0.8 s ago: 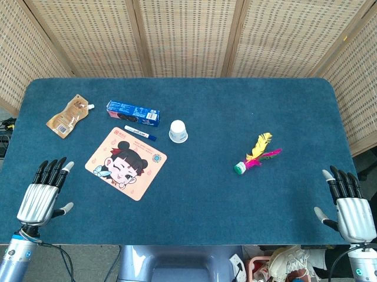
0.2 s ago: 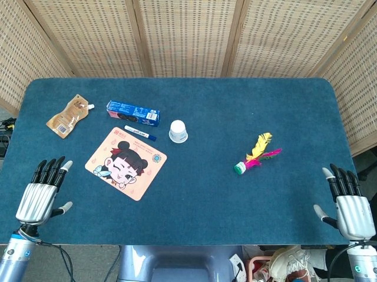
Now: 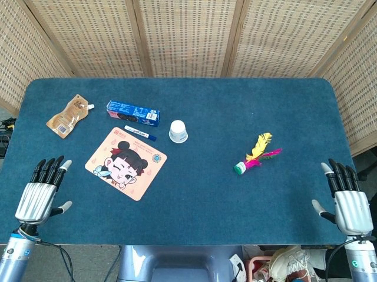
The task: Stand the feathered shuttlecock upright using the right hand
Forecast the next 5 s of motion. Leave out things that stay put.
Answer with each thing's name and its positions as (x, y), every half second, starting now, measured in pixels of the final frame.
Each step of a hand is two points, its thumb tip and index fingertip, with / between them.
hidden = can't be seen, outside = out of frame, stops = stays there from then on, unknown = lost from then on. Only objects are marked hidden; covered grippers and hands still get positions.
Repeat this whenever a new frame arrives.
right robot hand: (313, 200)/(322, 163) (295, 167)/(295, 142) (281, 159)/(281, 139) (276, 160)/(277, 140) (274, 161)/(274, 144) (272, 160)/(272, 147) (270, 158)/(270, 148) stops

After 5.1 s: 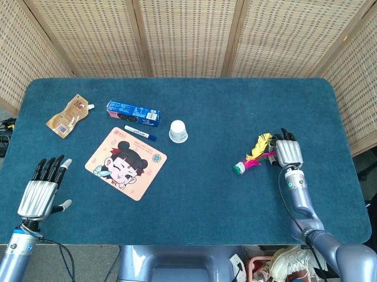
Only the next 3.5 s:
feathered shuttlecock: (256, 155) (257, 149) (268, 144) (262, 151) (264, 153) (264, 154) (262, 158) (259, 163)
right robot hand: (269, 155)/(269, 150) (270, 147)/(271, 143) (275, 145)/(275, 141) (274, 150)/(274, 146) (273, 153)/(273, 148) (273, 156)/(273, 145) (286, 162)/(284, 140) (302, 167)/(302, 142)

